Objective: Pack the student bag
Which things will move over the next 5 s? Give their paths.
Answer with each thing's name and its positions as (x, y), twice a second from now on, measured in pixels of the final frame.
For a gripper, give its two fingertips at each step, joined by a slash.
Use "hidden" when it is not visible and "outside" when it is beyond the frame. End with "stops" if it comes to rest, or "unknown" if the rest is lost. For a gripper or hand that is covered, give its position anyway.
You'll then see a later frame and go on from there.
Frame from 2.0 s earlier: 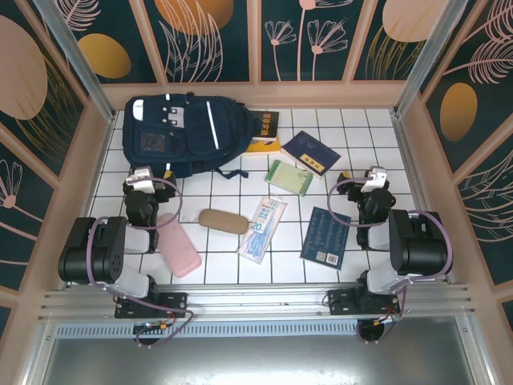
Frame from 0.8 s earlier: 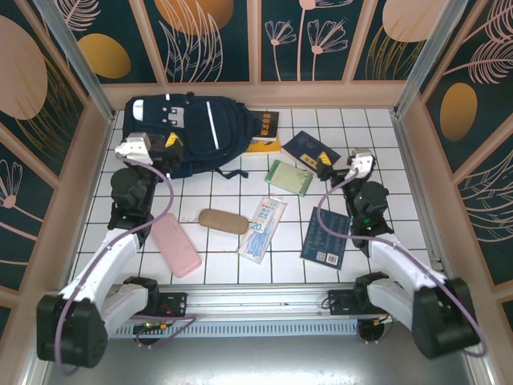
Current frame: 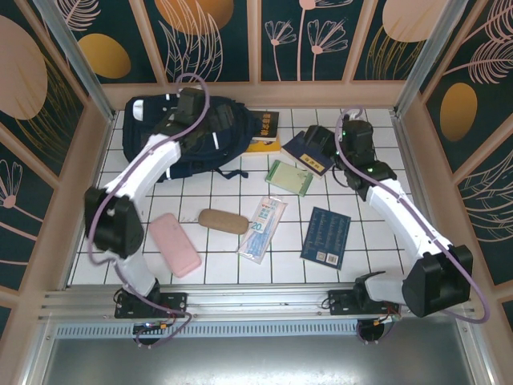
navy backpack: (188, 135) (188, 135) (186, 135) (177, 137) (176, 147) (183, 158) (178, 160) (184, 145) (184, 144) (172, 164) (169, 164)
left gripper: (207, 112)/(224, 124) (236, 116)/(243, 130) (239, 125)/(242, 129) (227, 126)/(230, 130) (218, 142)/(221, 145) (222, 159)/(225, 163) (216, 161)/(219, 164) (201, 156)/(204, 159) (187, 164)/(191, 166) (151, 164)/(175, 164) (199, 144)/(213, 154)
right gripper: (313, 138)/(333, 134) (297, 170)/(312, 156) (296, 173)/(309, 158) (288, 169)/(300, 154) (280, 158)/(289, 141) (258, 140)/(261, 122) (236, 124)/(239, 113) (239, 111)/(241, 106) (233, 152)/(237, 145) (212, 182)/(216, 169) (248, 171)/(255, 156)

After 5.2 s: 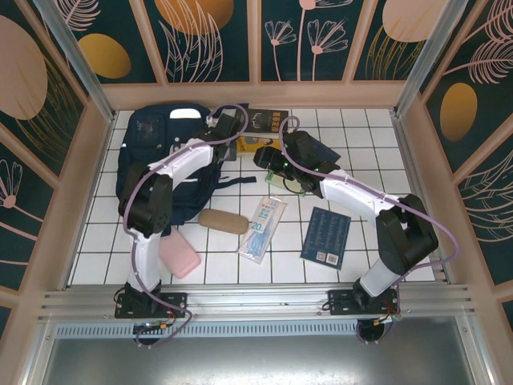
navy backpack: (168, 164) (169, 160) (169, 152) (219, 158) (217, 159) (212, 155) (207, 151) (200, 148) (194, 145) (187, 143) (187, 143)
left gripper: (218, 136)/(228, 150) (222, 139)/(225, 143) (216, 131)/(220, 134) (261, 166)/(264, 169) (244, 152)/(259, 164) (217, 165)/(234, 179) (190, 178)/(208, 194) (184, 181)/(202, 199) (192, 178)/(208, 197) (200, 175)/(214, 195) (199, 171)/(210, 186)
right gripper: (262, 167)/(271, 151) (270, 170)/(280, 155) (279, 175)/(291, 159) (305, 176)/(317, 160) (289, 170)/(302, 154) (266, 172)/(275, 161) (243, 173)/(247, 168) (228, 168)/(231, 165) (220, 158)/(223, 155) (212, 148)/(214, 145) (212, 147)/(214, 144)

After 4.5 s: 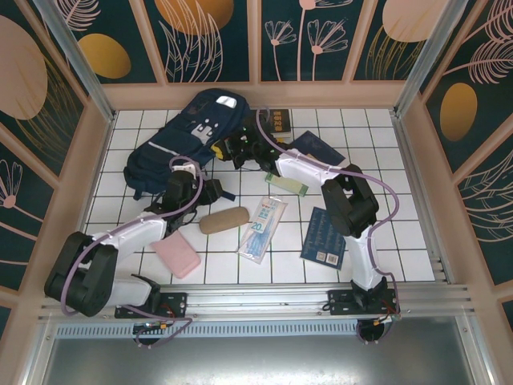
navy backpack: (187, 143) (187, 143) (189, 143) (196, 142) (205, 142) (218, 140) (223, 144) (224, 147) (223, 148) (220, 148) (218, 148)
left gripper: (200, 175)/(214, 195) (199, 171)/(210, 186) (198, 169)/(207, 180) (197, 176)/(203, 182) (196, 182)/(200, 184) (199, 185)/(203, 186) (204, 187)/(209, 190) (215, 186)/(220, 195) (220, 186)/(224, 197) (217, 187)/(221, 195) (213, 188)/(216, 192)
right gripper: (212, 148)/(214, 145) (212, 147)/(214, 144) (215, 146)/(217, 143) (226, 147)/(228, 144) (239, 148)/(242, 144) (253, 139)/(255, 136) (268, 138)/(264, 125) (264, 166)/(251, 146) (245, 184)/(231, 163) (235, 180)/(225, 165) (230, 174)/(226, 166)

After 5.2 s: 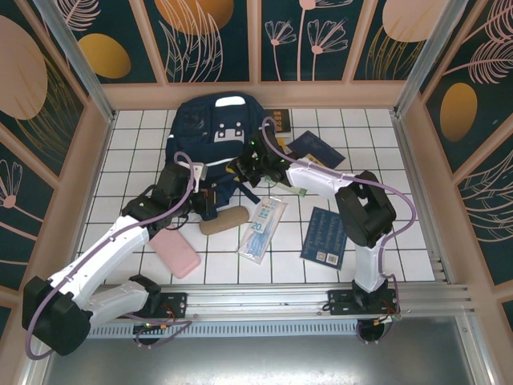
navy backpack: (216, 148) (220, 148) (226, 144) (227, 148) (229, 148) (230, 147) (230, 147) (230, 147) (232, 147) (236, 148) (238, 148)
left gripper: (211, 188)/(214, 191) (208, 192)/(211, 194) (208, 188)/(212, 191) (216, 192)/(219, 194) (236, 189)/(238, 192) (247, 188)/(249, 191) (244, 188)/(246, 191) (241, 188)/(244, 191) (237, 188)/(239, 190) (228, 187)/(230, 190) (215, 184)/(217, 186)
right gripper: (228, 171)/(227, 167) (233, 169)/(233, 165) (246, 157)/(246, 153) (293, 162)/(274, 142) (282, 176)/(267, 157) (274, 183)/(264, 166) (272, 180)/(265, 168) (270, 177)/(267, 170) (273, 173)/(273, 170) (282, 170)/(283, 167) (285, 169)/(286, 166)

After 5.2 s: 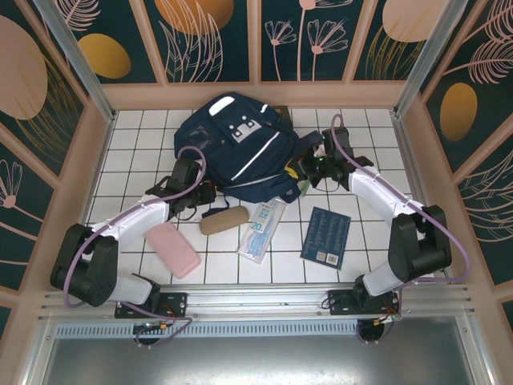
navy backpack: (238, 148) (239, 147) (239, 149) (240, 153) (240, 156) (240, 156) (234, 154) (201, 143) stops
brown glasses case: (224, 220) (224, 220) (224, 220) (224, 221) (224, 221) (224, 221) (222, 222) (213, 233) stops
blue book with barcodes: (325, 238) (325, 238) (325, 238) (325, 238) (325, 238) (325, 238) (325, 238) (325, 238) (325, 238) (320, 237) (305, 233)
left gripper: (210, 182)/(212, 184) (202, 179)/(205, 181) (200, 172)/(203, 179) (200, 163)/(204, 176) (250, 168)/(248, 187) (264, 173)/(263, 186) (257, 176)/(260, 179) (212, 166)/(215, 169) (215, 165)/(219, 174) (263, 180)/(259, 201) (279, 202)/(273, 223)
right gripper: (285, 169)/(286, 166) (286, 169)/(287, 166) (289, 176)/(284, 168) (293, 186)/(279, 171) (316, 180)/(308, 163) (323, 182)/(315, 165) (323, 188)/(315, 171) (328, 200)/(319, 182) (336, 217)/(325, 198) (337, 238)/(322, 216) (327, 235)/(309, 214)

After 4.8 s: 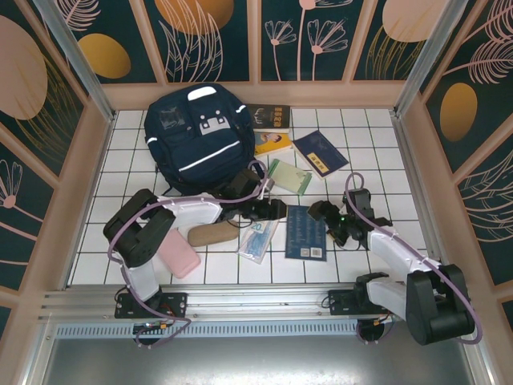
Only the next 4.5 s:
blue book with barcodes: (306, 233) (302, 233) (301, 232) (295, 228) (294, 224) (296, 224) (300, 223) (303, 222) (303, 222) (299, 224)
left gripper: (277, 201)/(272, 222) (283, 203)/(276, 224) (289, 203)/(281, 223) (286, 201)/(278, 220) (287, 201)/(280, 220) (287, 203)/(279, 223) (265, 191)/(260, 209) (229, 171)/(228, 185) (219, 163)/(220, 172) (225, 164)/(228, 167)
right gripper: (328, 235)/(310, 213) (324, 236)/(306, 217) (323, 237)/(304, 220) (318, 233)/(301, 215) (313, 228)/(298, 210) (310, 225)/(302, 214) (310, 223)/(305, 216) (311, 221)/(308, 215) (309, 220)/(306, 215) (305, 220)/(302, 215)

